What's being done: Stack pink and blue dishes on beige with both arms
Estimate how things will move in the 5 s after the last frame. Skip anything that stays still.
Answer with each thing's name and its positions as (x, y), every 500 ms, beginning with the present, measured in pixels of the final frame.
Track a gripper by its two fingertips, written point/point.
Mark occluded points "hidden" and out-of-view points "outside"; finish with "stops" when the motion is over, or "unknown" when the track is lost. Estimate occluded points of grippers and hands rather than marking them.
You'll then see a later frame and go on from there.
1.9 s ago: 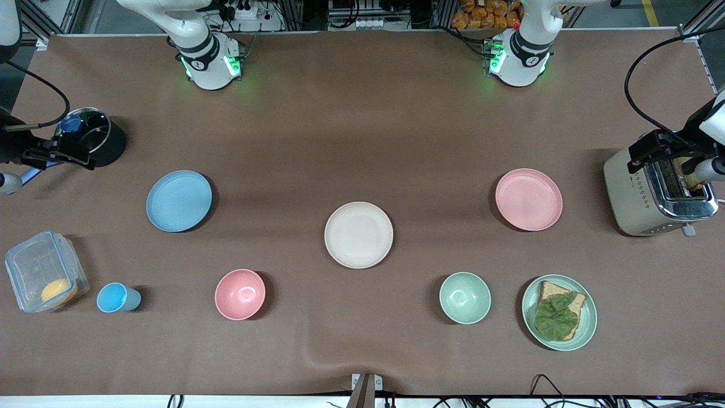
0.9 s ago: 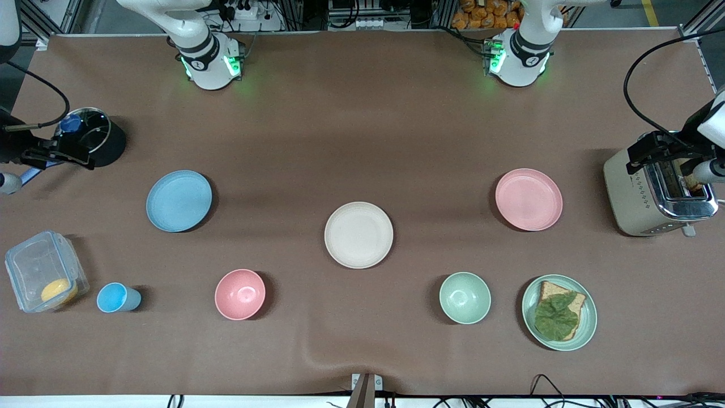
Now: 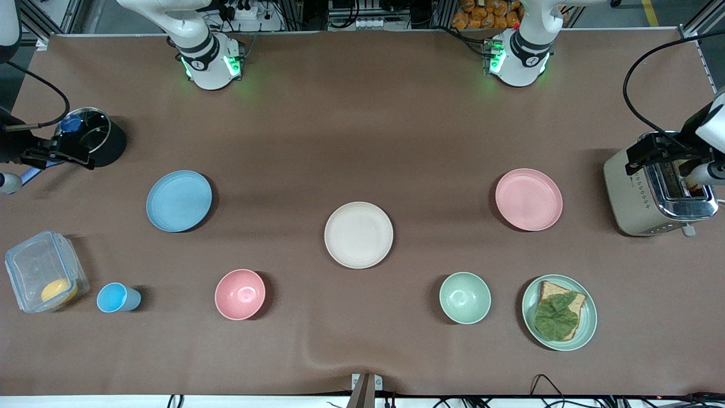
robot's left gripper: (629, 171)/(678, 172) (626, 173)/(674, 173) (621, 176)/(669, 176) (592, 192)/(635, 194) (525, 226)/(562, 228) (503, 229)/(536, 228) (481, 217)/(512, 213) (489, 209)/(519, 206) (533, 207)/(566, 205) (550, 201)/(581, 201) (549, 200)/(572, 201)
robot's right gripper: (48, 166)/(92, 165) (48, 165)/(92, 165) (53, 168)/(96, 168) (74, 184)/(113, 182) (94, 211)/(128, 212) (122, 217)/(150, 214) (135, 214)/(157, 211) (151, 213)/(159, 212) (155, 211)/(157, 211) (150, 212)/(151, 212) (145, 210)/(146, 210)

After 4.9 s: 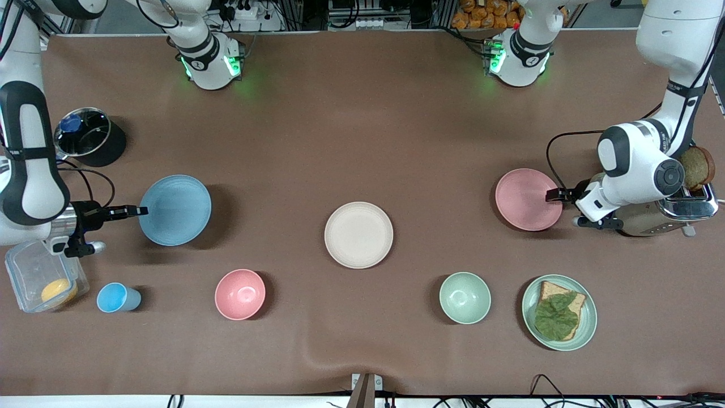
blue plate: (174, 210) (178, 205) (183, 197) (184, 189) (182, 188) (182, 188) (202, 189) (224, 193) (245, 196) (309, 214) (350, 224)
pink plate: (529, 199) (529, 201) (528, 208) (481, 220) (404, 235) (352, 235) stops
robot's left gripper: (548, 200)/(573, 201) (554, 201)/(562, 201) (563, 207)/(565, 207) (515, 217)/(516, 217) (435, 230)/(437, 230) (384, 230)/(385, 230) (388, 235)/(389, 235) (385, 238)/(398, 237) (414, 249)/(446, 247) (481, 260)/(517, 261) (549, 221)/(591, 223)
robot's right gripper: (146, 210)/(147, 210) (142, 209)/(143, 209) (150, 200)/(151, 199) (145, 193)/(146, 193) (145, 193)/(147, 193) (145, 193)/(147, 193) (163, 195)/(164, 195) (191, 199)/(192, 198) (204, 200)/(206, 200) (275, 216)/(276, 215) (317, 223)/(319, 222)

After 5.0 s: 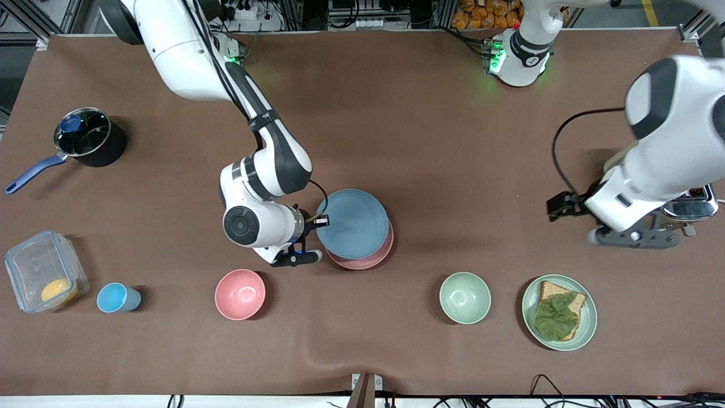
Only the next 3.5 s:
robot's left gripper: (552, 218)/(595, 221) (635, 188)/(682, 188) (636, 165)/(683, 164) (635, 166)/(682, 165) (633, 167)/(679, 166) (633, 175)/(680, 175) stops
robot's right gripper: (318, 223)/(319, 223) (323, 229)/(324, 229) (317, 236)/(331, 234) (268, 241)/(297, 238) (179, 233)/(213, 228) (98, 207)/(139, 206) (49, 166)/(93, 167) (52, 166)/(96, 167)

